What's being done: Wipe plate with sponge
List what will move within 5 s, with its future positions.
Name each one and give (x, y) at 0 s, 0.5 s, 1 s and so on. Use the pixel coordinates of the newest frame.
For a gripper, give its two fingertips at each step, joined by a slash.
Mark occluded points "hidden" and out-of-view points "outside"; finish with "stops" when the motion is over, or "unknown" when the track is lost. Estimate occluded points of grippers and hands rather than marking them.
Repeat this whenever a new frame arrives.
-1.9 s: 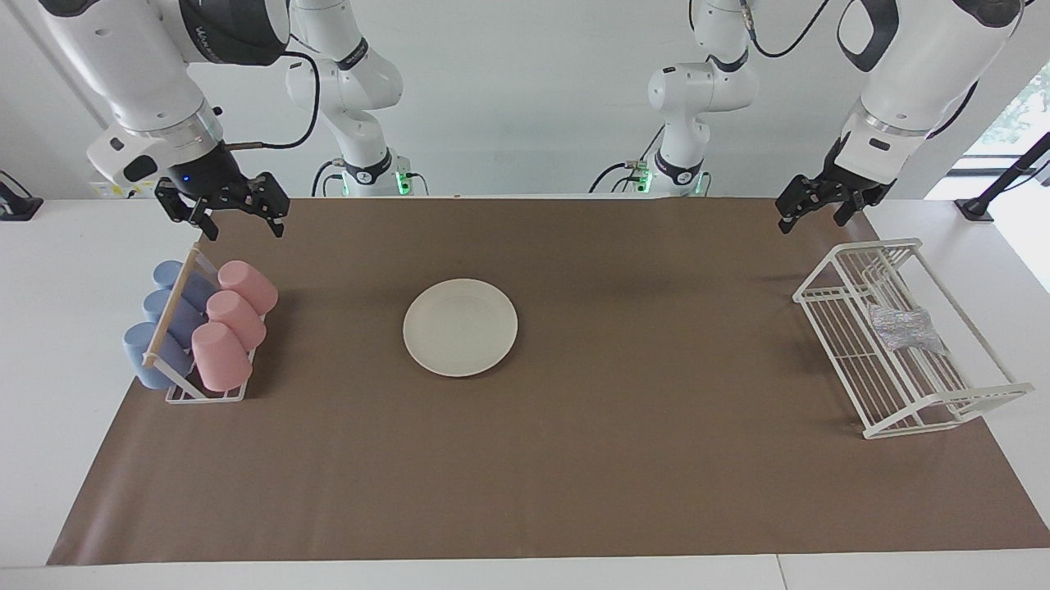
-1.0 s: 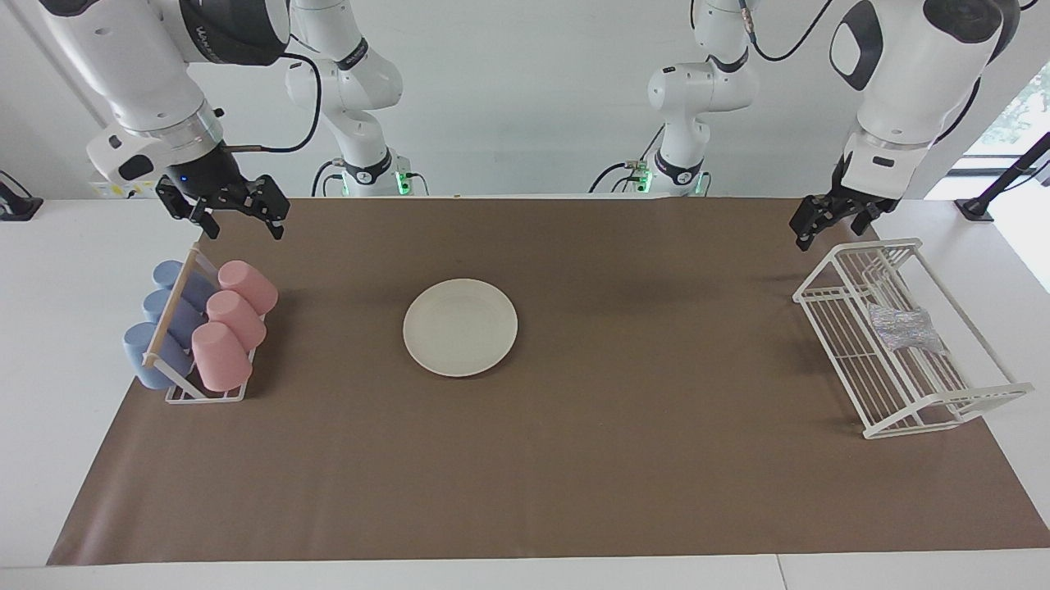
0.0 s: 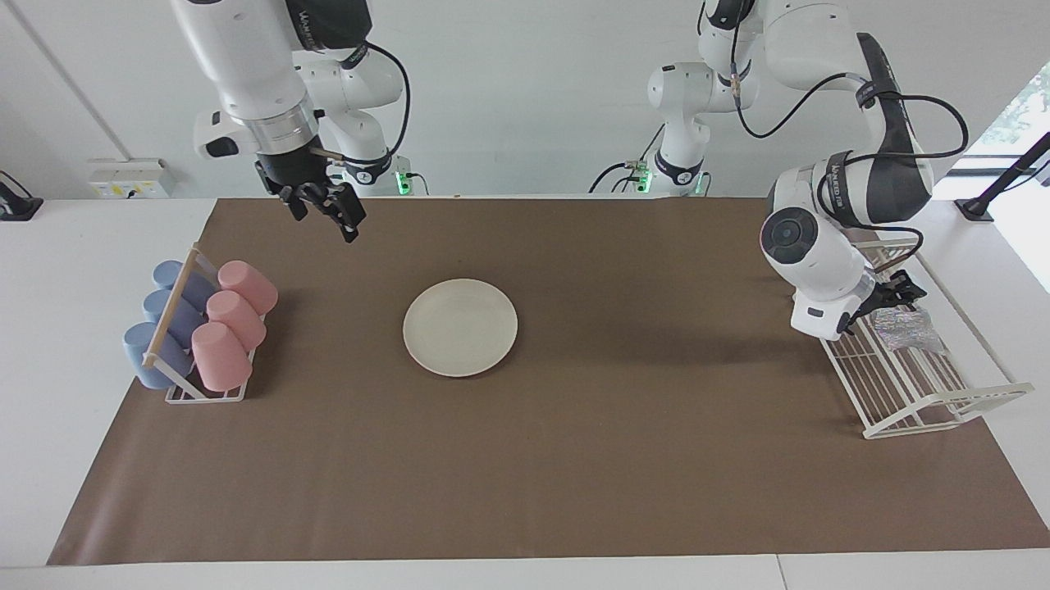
silver mesh sponge: (906, 328) (908, 328) (911, 328) (906, 327) (856, 313) (731, 274) (664, 248) (633, 233) (604, 224) stops
robot's left gripper: (855, 335)/(909, 312) (869, 333)/(903, 319) (886, 328)/(888, 328) (895, 324)/(896, 324) (820, 297)/(822, 297) (761, 262)/(762, 262) (684, 235)/(684, 235) (650, 218)/(650, 219) (634, 212)/(633, 213) stops
robot's right gripper: (361, 203)/(400, 229) (426, 183)/(452, 217) (477, 189)/(499, 225) (513, 197)/(534, 234) (550, 201)/(567, 239) (559, 198)/(577, 234) (566, 195)/(583, 232) (589, 202)/(604, 239) (598, 209)/(614, 245) (594, 211)/(606, 239) (600, 224)/(601, 229)

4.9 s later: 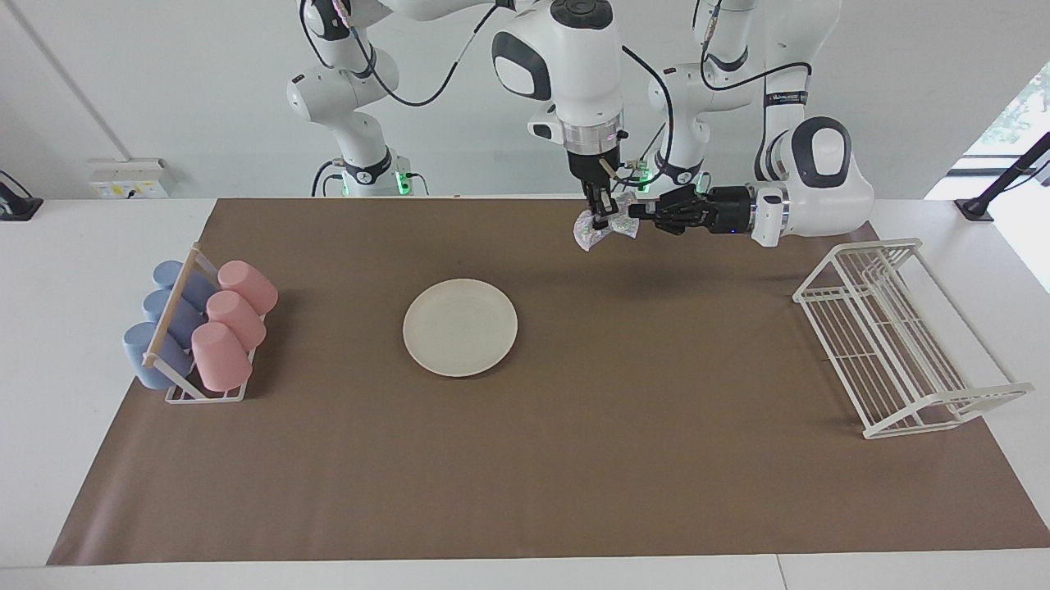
silver mesh sponge: (604, 225) (604, 225) (598, 223) (534, 268) (480, 302) (470, 310) (466, 318) (447, 326) (489, 315) (460, 329) (449, 332)
robot's left gripper: (633, 212)/(633, 213) (634, 209)/(632, 215) (647, 198)/(640, 224) (650, 207)/(649, 232) (680, 232)/(699, 250) (711, 242)/(748, 253) (723, 247)/(763, 256) stops
robot's right gripper: (599, 224)/(602, 229) (600, 225)/(601, 228) (586, 227)/(587, 230) (520, 286)/(522, 290) (465, 303)/(467, 306) (466, 311)/(468, 314) (461, 323)/(463, 326) (437, 333)/(439, 335) (483, 320)/(485, 323) (469, 327)/(471, 330) (442, 339)/(444, 341)

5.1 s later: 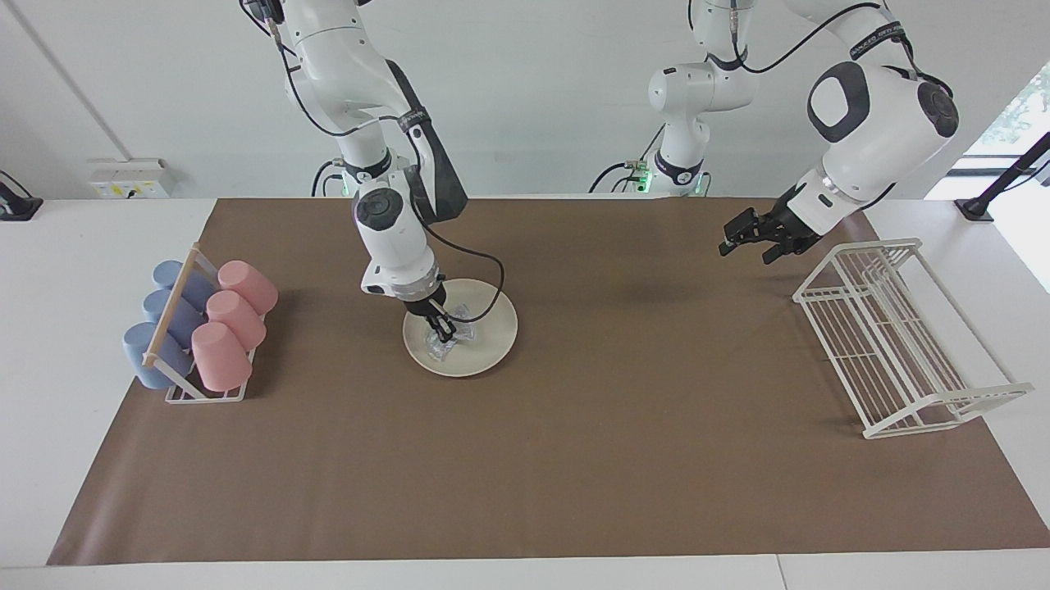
silver mesh sponge: (448, 333) (483, 301) (519, 270) (554, 238) (558, 234) (559, 233) (559, 234) (559, 234) (561, 237) (591, 244) (641, 255)
robot's left gripper: (724, 252)/(765, 259) (724, 253)/(764, 260) (723, 253)/(763, 260) (696, 243)/(721, 257) (655, 220)/(664, 247) (591, 206)/(604, 238) (573, 211)/(587, 240) (571, 221)/(574, 227) (574, 223)/(575, 224) (600, 228)/(601, 229) (643, 245)/(645, 245)
robot's right gripper: (445, 338)/(447, 340) (490, 319)/(492, 322) (507, 304)/(509, 307) (545, 247)/(547, 250) (555, 243)/(557, 246) (553, 238)/(555, 242) (553, 239)/(555, 242) (553, 240)/(555, 243) (544, 241)/(552, 250) (424, 223)/(459, 249) (351, 206)/(399, 225)

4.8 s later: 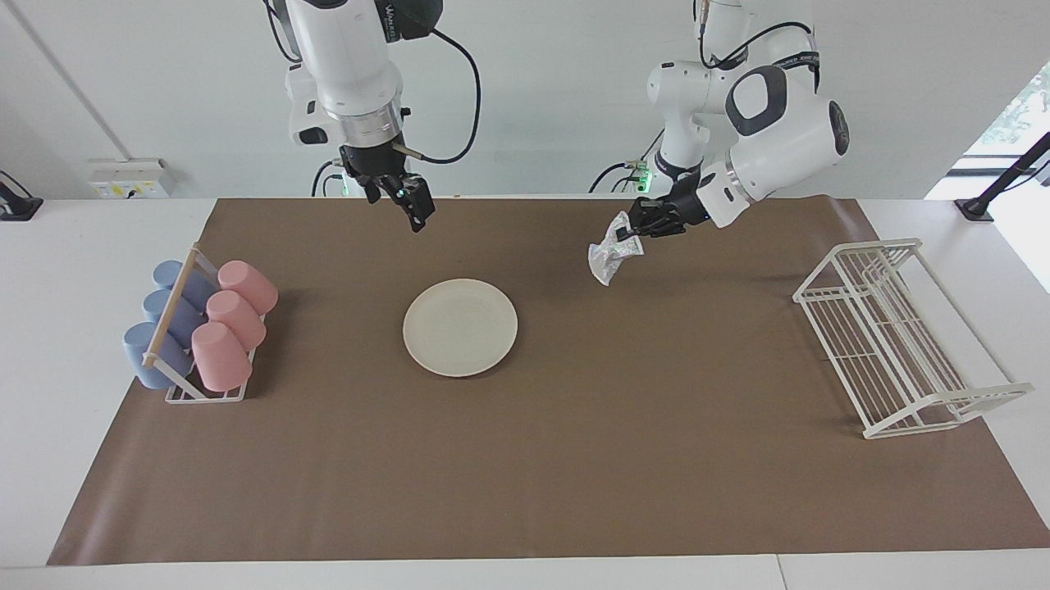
silver mesh sponge: (614, 249) (682, 263) (772, 265) (831, 285) (887, 305) (894, 314) stops
robot's left gripper: (626, 239)/(628, 240) (675, 247)/(678, 247) (757, 252)/(760, 251) (825, 257)/(828, 256) (879, 300)/(882, 299) (875, 308)/(878, 307) (865, 313)/(883, 306) (841, 319)/(888, 299) (827, 308)/(883, 285) (813, 266)/(865, 245) (797, 215)/(846, 206)
robot's right gripper: (372, 201)/(414, 227) (319, 214)/(373, 224) (282, 223)/(340, 221) (256, 223)/(315, 222) (225, 225)/(284, 225) (207, 229)/(267, 228) (207, 235)/(265, 234) (207, 239)/(265, 239) (208, 239)/(266, 238) (214, 240)/(272, 238) (228, 240)/(286, 236)

